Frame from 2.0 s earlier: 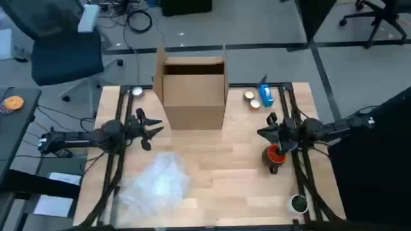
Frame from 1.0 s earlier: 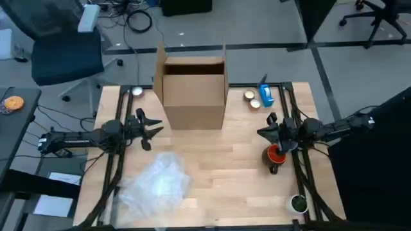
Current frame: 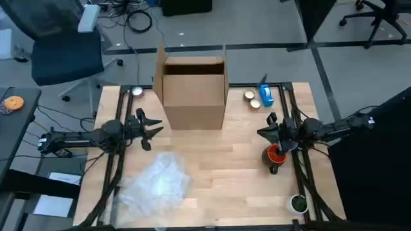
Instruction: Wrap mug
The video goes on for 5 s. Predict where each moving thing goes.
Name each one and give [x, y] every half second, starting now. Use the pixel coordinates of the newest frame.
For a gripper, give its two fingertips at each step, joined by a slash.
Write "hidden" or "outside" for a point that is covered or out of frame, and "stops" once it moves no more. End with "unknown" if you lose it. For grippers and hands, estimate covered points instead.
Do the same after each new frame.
left gripper: [162, 121]/[164, 127] [159, 118]/[159, 123] [152, 142]/[146, 149] [168, 161]/[165, 168] [151, 168]/[147, 177] [141, 193]/[137, 201] [137, 201]/[134, 210] [138, 204]/[134, 214] [138, 207]/[134, 216] [137, 209]/[133, 216] [134, 211]/[132, 214]

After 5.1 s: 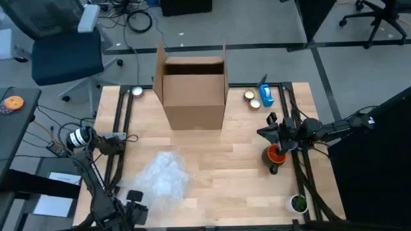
large bubble wrap sheet: [153, 191] [153, 191] [154, 189] [166, 181] [183, 179] [200, 177] [199, 177] [196, 178] [196, 178] stops
small bubble wrap piece: [164, 176] [164, 176] [165, 175] [176, 167] [189, 162] [202, 158] [199, 156] [196, 156] [197, 154] [195, 152] [192, 150]
left gripper: [134, 211]/[132, 214] [132, 207]/[130, 210] [136, 203]/[135, 206] [159, 189]/[158, 191] [187, 181]/[186, 183] [215, 173]/[215, 175] [221, 171]/[221, 174] [215, 177]/[214, 182] [201, 163]/[199, 168] [195, 161]/[194, 166] [186, 156]/[186, 161]
right gripper: [257, 131]/[257, 133] [257, 131]/[257, 133] [257, 131]/[257, 133] [256, 133]/[256, 135] [257, 137]/[257, 138] [257, 141]/[258, 142] [240, 148]/[241, 150] [213, 160]/[214, 162] [211, 165]/[212, 167] [216, 163]/[216, 165] [218, 166]/[218, 168]

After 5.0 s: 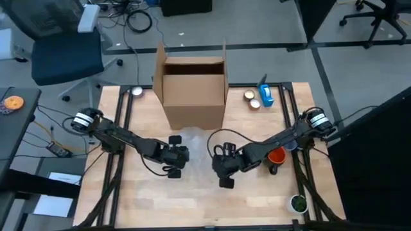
black mug with red interior: [274, 158] [274, 158] [274, 158] [274, 158] [273, 158] [273, 158] [272, 159] [263, 164] [232, 168] [237, 169] [240, 169]
large bubble wrap sheet: [194, 175] [194, 175] [194, 175] [194, 175] [194, 175] [194, 175] [194, 175] [194, 175] [195, 175] [204, 176] [211, 177]
left gripper: [186, 156]/[186, 161] [177, 157]/[176, 162] [179, 164]/[178, 170] [186, 171]/[185, 176] [191, 176]/[190, 182] [191, 176]/[189, 182] [192, 177]/[190, 183] [198, 183]/[197, 189] [197, 185]/[195, 191] [184, 177]/[182, 182] [182, 172]/[180, 178]
right gripper: [218, 166]/[218, 168] [232, 160]/[233, 162] [254, 160]/[257, 164] [258, 158]/[262, 163] [261, 157]/[267, 161] [262, 157]/[267, 160] [263, 158]/[267, 160] [255, 164]/[258, 165] [229, 168]/[231, 170] [233, 170]/[236, 172] [236, 169]/[238, 171]

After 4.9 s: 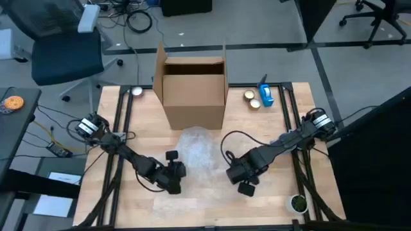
black mug with red interior: [244, 169] [223, 165] [215, 162] [223, 167] [225, 170] [221, 169] [220, 169] [219, 168] [218, 167] stops
small bubble wrap piece: [196, 149] [196, 148] [196, 148] [201, 148] [206, 148] stops
left gripper: [181, 173]/[180, 178] [184, 168]/[183, 174] [183, 168]/[182, 173] [185, 165]/[185, 171] [193, 158]/[195, 163] [203, 165]/[204, 171] [205, 165]/[205, 171] [208, 167]/[209, 173] [209, 170]/[210, 175] [207, 169]/[207, 174] [200, 164]/[200, 169]
right gripper: [240, 169]/[242, 171] [221, 165]/[224, 167] [212, 162]/[215, 164] [219, 167]/[222, 169] [222, 171]/[224, 173] [218, 171]/[221, 173] [217, 171]/[220, 173] [216, 170]/[219, 172] [215, 169]/[217, 171] stops

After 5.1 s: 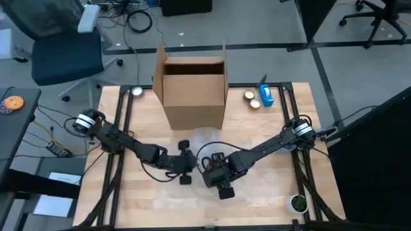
black mug with red interior: [215, 168] [215, 169] [214, 169] [210, 167] [209, 166] [209, 166] [209, 167] [207, 170] stops
small bubble wrap piece: [206, 148] [206, 148] [206, 148] [198, 146] [184, 143] [168, 140] [153, 137] stops
open cardboard box: [193, 90] [193, 90] [193, 90] [193, 90] [188, 91] [183, 92] [179, 94] stops
left gripper: [199, 163]/[199, 167] [209, 141]/[209, 147] [201, 140]/[203, 145] [191, 143]/[192, 146] [179, 142]/[180, 144] [166, 140]/[167, 142] [156, 138]/[157, 141] [163, 149]/[166, 156] [168, 159]/[169, 165] [174, 169]/[173, 175] [178, 176]/[176, 182]

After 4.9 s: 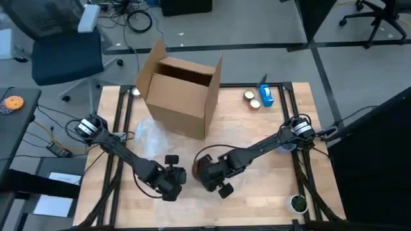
left gripper: [178, 176]/[176, 182] [178, 176]/[176, 181] [177, 175]/[175, 180] [177, 177]/[175, 181] [177, 178]/[175, 183] [179, 184]/[177, 188] [180, 186]/[177, 191] [181, 186]/[178, 191] [184, 188]/[181, 193] [189, 190]/[185, 196] [189, 190]/[186, 195]
right gripper: [204, 172]/[206, 174] [206, 173]/[209, 175] [209, 174]/[212, 176] [206, 177]/[208, 179] [206, 175]/[209, 177] [205, 173]/[208, 178] [204, 170]/[206, 177] [212, 166]/[214, 172] [230, 148]/[232, 154] [235, 135]/[236, 141] [232, 139]/[233, 145]

